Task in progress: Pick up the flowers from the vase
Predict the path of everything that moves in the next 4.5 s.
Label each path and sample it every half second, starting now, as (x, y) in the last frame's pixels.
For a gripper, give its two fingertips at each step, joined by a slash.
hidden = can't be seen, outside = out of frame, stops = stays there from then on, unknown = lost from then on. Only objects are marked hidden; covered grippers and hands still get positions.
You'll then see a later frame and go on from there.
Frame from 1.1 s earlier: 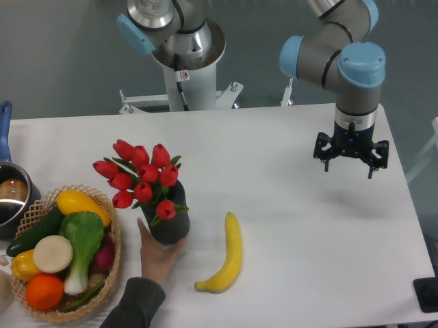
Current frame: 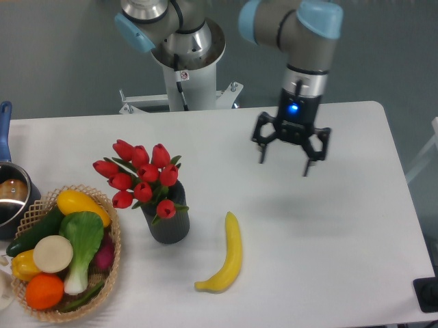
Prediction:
red tulip bouquet: (144, 182) (142, 182) (141, 183) (140, 184) (141, 173) (141, 162) (156, 142) (175, 118) (262, 119) (341, 145)
gripper: (307, 171)/(266, 160) (220, 182)/(186, 159) (192, 181)/(159, 155) (165, 203)/(136, 171) (153, 195)/(153, 195) (150, 180)/(150, 180) (165, 154)/(165, 154) (182, 136)/(182, 136) (265, 139)/(265, 139) (366, 159)/(366, 159)

